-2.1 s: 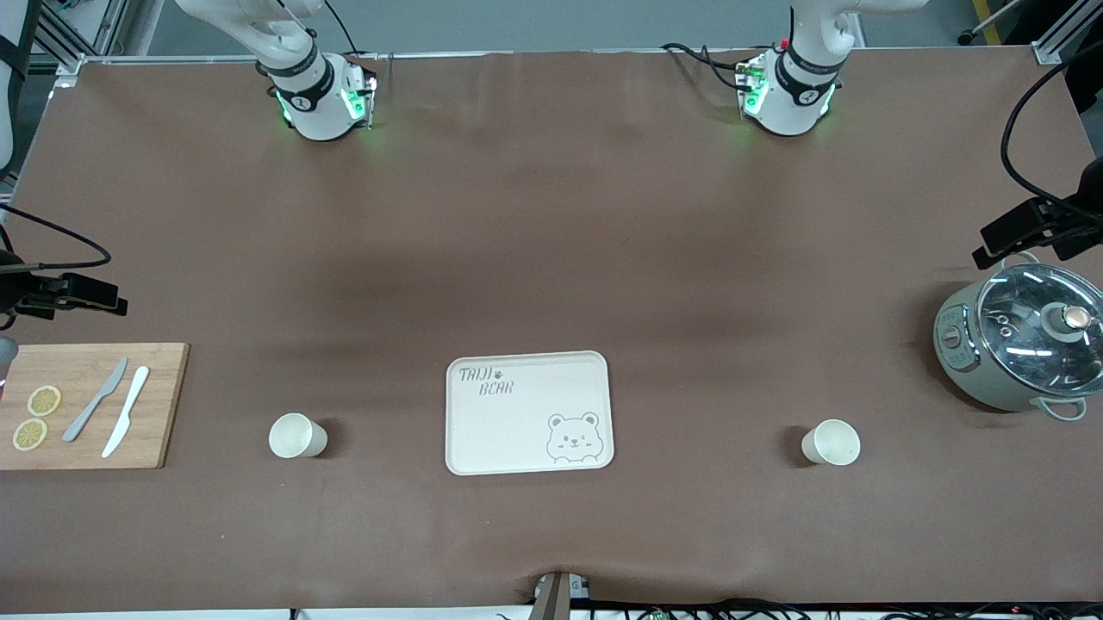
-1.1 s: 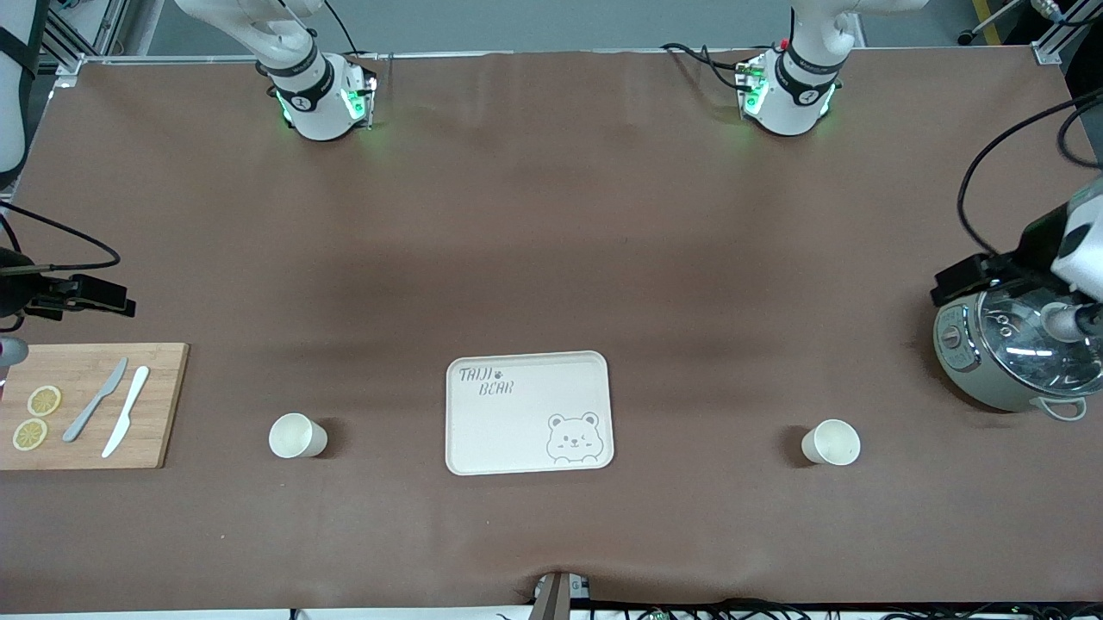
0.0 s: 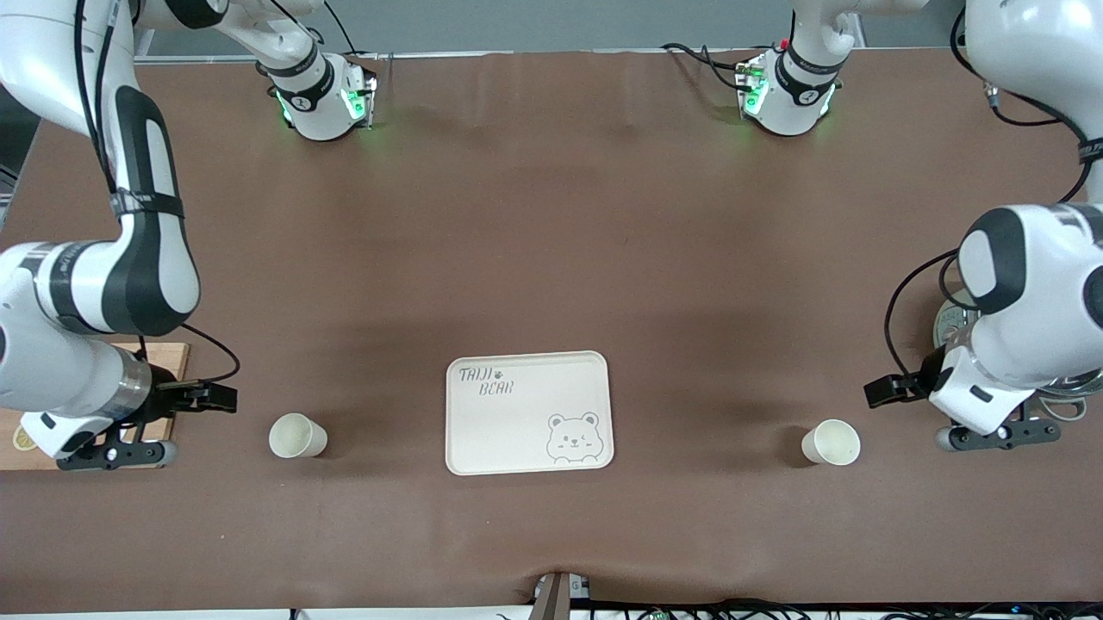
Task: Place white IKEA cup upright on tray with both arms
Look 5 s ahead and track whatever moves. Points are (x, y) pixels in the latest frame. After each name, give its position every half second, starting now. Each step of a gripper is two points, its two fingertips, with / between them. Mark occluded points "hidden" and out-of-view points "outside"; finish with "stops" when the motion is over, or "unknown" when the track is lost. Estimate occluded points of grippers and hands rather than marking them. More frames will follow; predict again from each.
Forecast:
white cup: (298, 436) (298, 436) (298, 436) (298, 436) (298, 437) (299, 438) (300, 439) (301, 441) (318, 438) (340, 435) (362, 432)
white cup: (831, 443) (831, 443) (831, 443) (831, 443) (831, 445) (823, 447) (808, 450) (793, 452) (747, 442) (690, 427) (633, 412)
robot's left gripper: (873, 402)/(931, 395) (856, 433)/(911, 427) (844, 450)/(895, 445) (837, 450)/(887, 444) (844, 451)/(868, 447) (852, 451)/(854, 451) (848, 455)/(850, 455) (828, 453)/(829, 453) (755, 441)/(757, 440) (678, 418)/(679, 418) (637, 402)/(638, 401)
robot's right gripper: (174, 411)/(232, 406) (198, 429)/(252, 425) (215, 436)/(267, 431) (232, 439)/(283, 434) (254, 444)/(302, 439) (259, 446)/(306, 440) (275, 445)/(297, 443) (289, 445)/(291, 445) (291, 445)/(293, 445) (304, 446)/(306, 445) (339, 437)/(341, 437)

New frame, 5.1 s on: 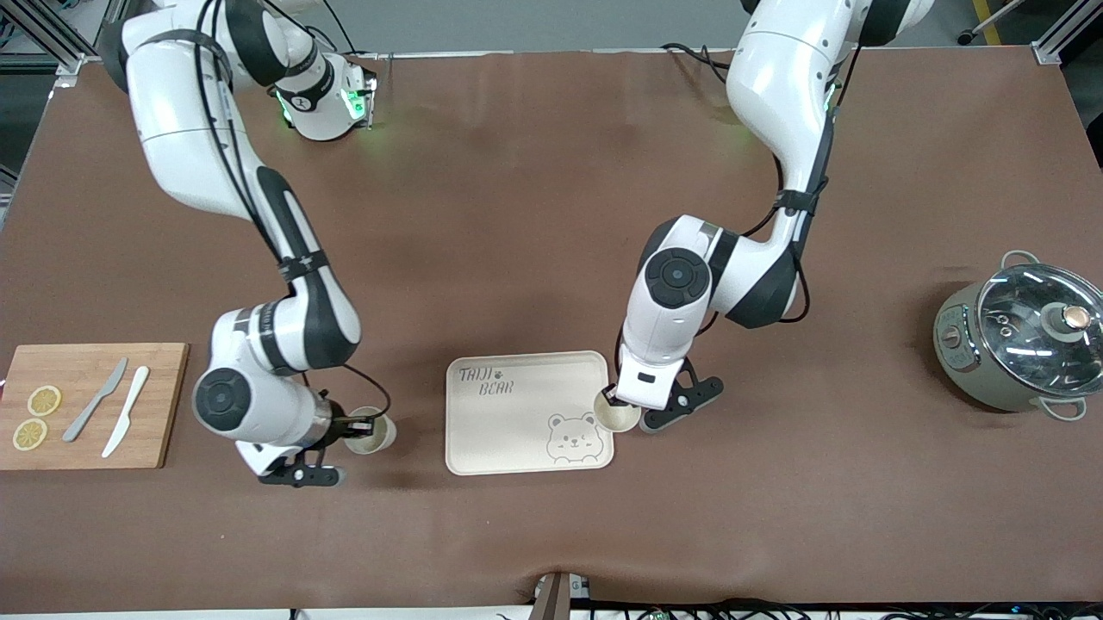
white cup: (369, 431) (430, 415) (475, 408) (495, 406) (507, 405) stops
white cup: (617, 408) (593, 401) (584, 397) stops
robot's left gripper: (632, 401)/(633, 400) (610, 394)/(611, 393) (599, 390)/(601, 389) (595, 389)/(597, 388) (585, 400)/(609, 387) (604, 419)/(648, 393) (680, 416)/(730, 390) (767, 402)/(823, 381) (844, 373)/(907, 362) (903, 325)/(971, 321) (948, 287)/(1019, 284)
robot's right gripper: (359, 432)/(361, 432) (421, 417)/(423, 417) (463, 407)/(465, 408) (488, 406)/(490, 407) (494, 404)/(496, 404) (495, 404)/(500, 405) (477, 404)/(511, 412) (454, 382)/(503, 393) (391, 322)/(449, 331) (243, 270)/(306, 273) (117, 266)/(182, 268)

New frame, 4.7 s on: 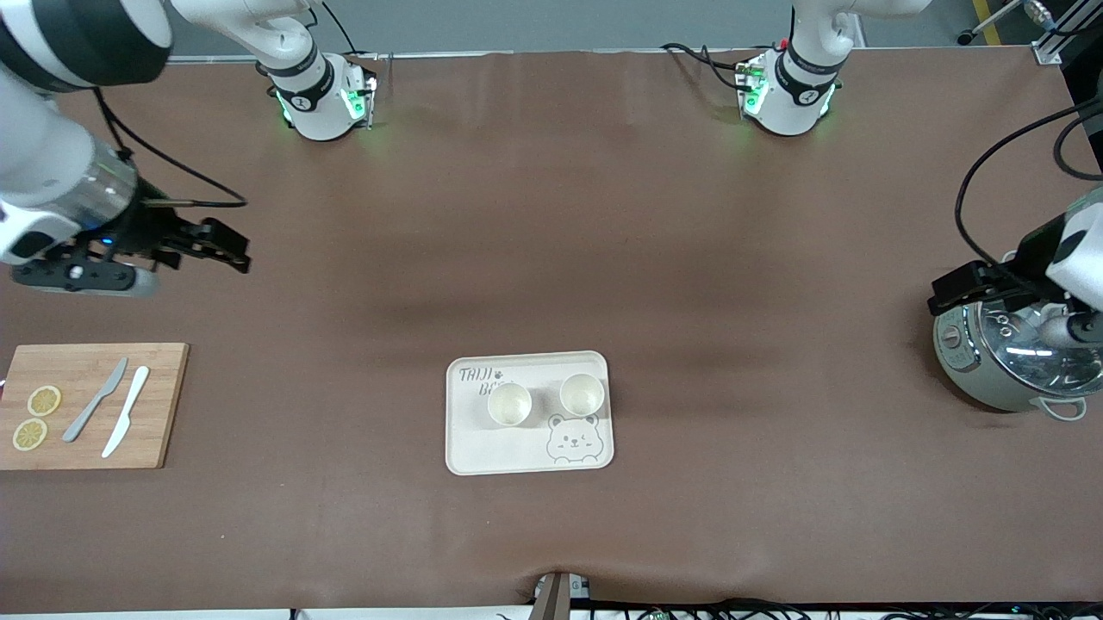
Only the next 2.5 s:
robot's left gripper: (934, 309)/(1003, 305) (955, 283)/(1027, 279) (978, 279)/(1052, 274) (994, 279)/(1068, 273) stops
robot's right gripper: (181, 264)/(244, 266) (100, 267)/(165, 270) stops

